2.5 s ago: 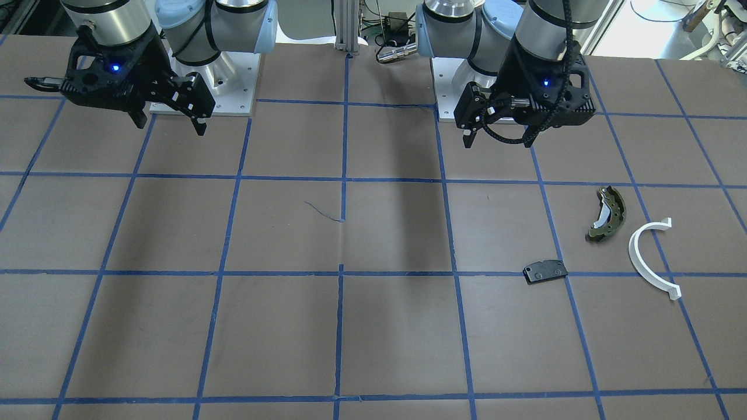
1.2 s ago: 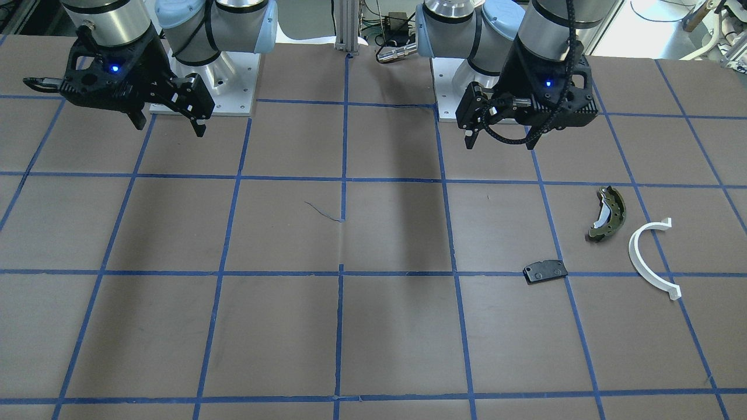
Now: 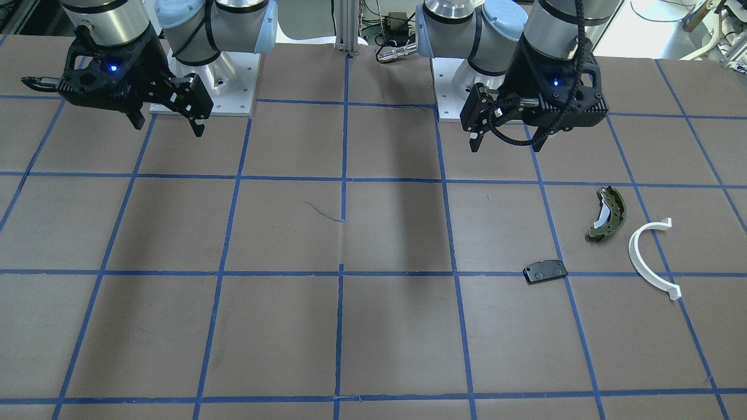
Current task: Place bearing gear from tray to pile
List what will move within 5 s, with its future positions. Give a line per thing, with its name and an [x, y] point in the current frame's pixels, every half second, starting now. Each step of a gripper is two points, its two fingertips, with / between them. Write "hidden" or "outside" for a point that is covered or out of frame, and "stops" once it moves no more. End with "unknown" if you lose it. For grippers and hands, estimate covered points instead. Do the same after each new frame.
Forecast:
robot's right gripper: [196, 135]/[141, 128] [134, 146]/[79, 139] [53, 165]/outside outside outside outside outside outside outside outside outside

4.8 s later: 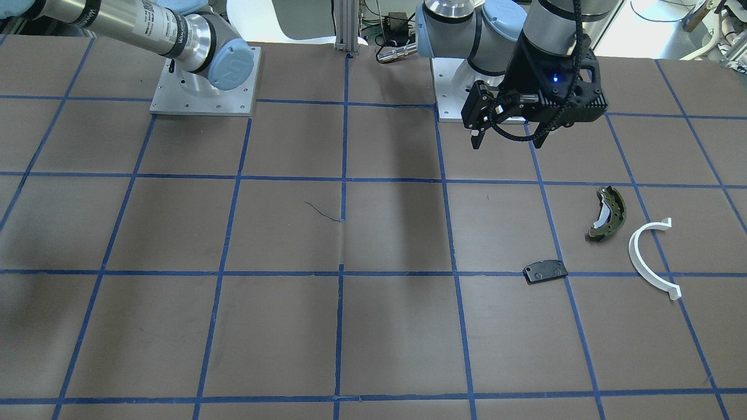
robot's right gripper: outside outside outside outside outside [4, 199]/outside [130, 189]/[118, 185] [253, 201]/[241, 198] [327, 214]/[316, 213] [367, 227]/[356, 226] [377, 221]/[367, 220]

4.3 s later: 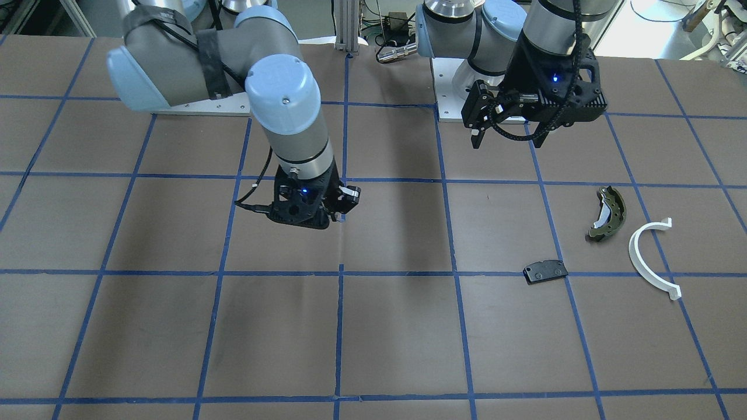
robot's left gripper: [533, 145]/[477, 145] [533, 144]/[477, 145] [532, 144]/[477, 145] [531, 147]/[476, 148] [512, 172]/[463, 173] [466, 196]/[422, 199] [406, 208]/[366, 213] [392, 220]/[354, 224] [389, 222]/[351, 226] [383, 225]/[356, 228] [375, 229]/[363, 230]
robot's right gripper: [353, 222]/[341, 220] [378, 225]/[367, 225] [378, 220]/[368, 220] [388, 220]/[355, 219] [328, 215]/[282, 219] [190, 195]/[137, 204] [52, 190]/outside outside outside outside outside

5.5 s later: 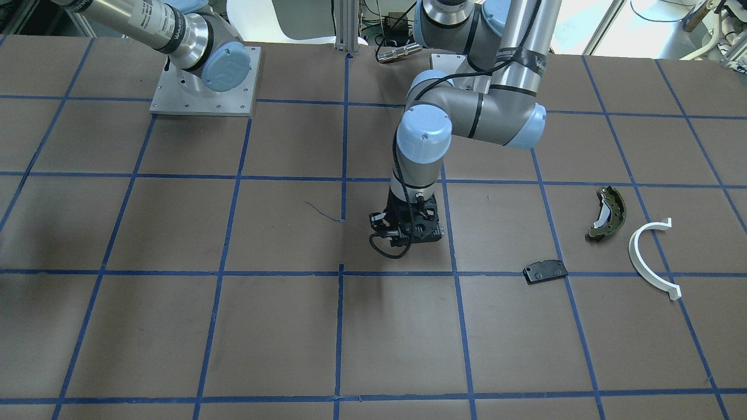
robot's left gripper: [400, 243]/[390, 244] [471, 247]/[461, 247] [529, 237]/[519, 237] [555, 235]/[545, 234] [555, 236]/[545, 234] [569, 236]/[534, 231] [559, 237]/[518, 232] [545, 211]/[500, 208] [533, 156]/[482, 153] [525, 150]/[469, 145] [521, 147]/[465, 144]
robot's right gripper: outside outside outside outside outside outside outside [122, 209]/[110, 207] [241, 217]/[229, 214] [321, 229]/[310, 226] [372, 223]/[362, 222]

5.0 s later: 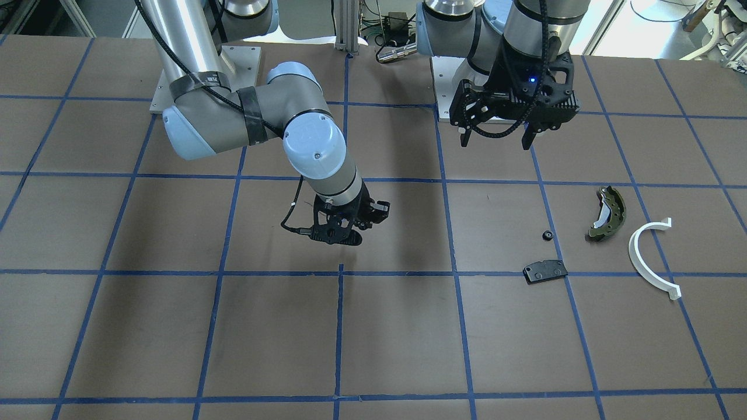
robot's left gripper: [521, 147]/[465, 145] [521, 146]/[465, 143] [521, 146]/[465, 143] [520, 148]/[464, 145] [507, 162]/[454, 161] [445, 191]/[399, 192] [409, 219]/[369, 218] [401, 232]/[362, 232] [395, 238]/[359, 237] [382, 240]/[368, 240] [382, 241]/[371, 241]
robot's right gripper: [369, 224]/[359, 223] [384, 221]/[373, 220] [382, 228]/[371, 227] [379, 235]/[343, 230] [319, 227]/[275, 222] [230, 195]/[181, 193] [211, 151]/[158, 149] [203, 142]/[149, 139] [198, 138]/[143, 135] stops

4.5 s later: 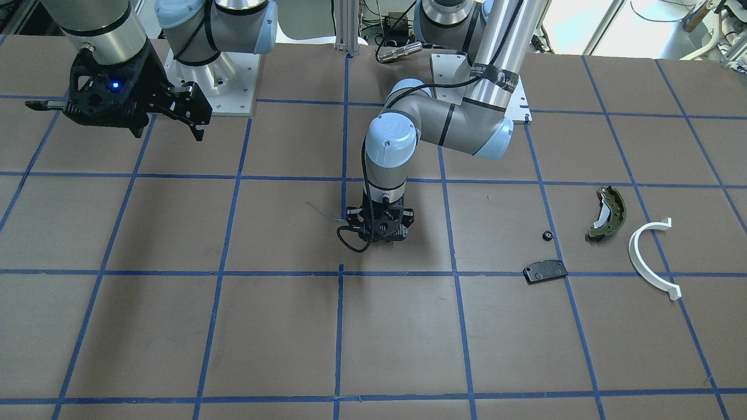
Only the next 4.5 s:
robot's left gripper: [382, 240]/[368, 240] [382, 241]/[372, 241] [414, 243]/[403, 243] [519, 244]/[508, 243] [579, 239]/[568, 238] [582, 234]/[563, 232] [591, 228]/[550, 225] [556, 196]/[507, 197] [532, 160]/[474, 157] [527, 143]/[469, 140]
robot's right gripper: [200, 136]/[144, 133] [199, 134]/[144, 132] [199, 133]/[143, 130] [199, 132]/[142, 129] [198, 132]/[142, 130] [188, 133]/[131, 128] [187, 131]/[130, 127] [202, 129]/[147, 126] stops

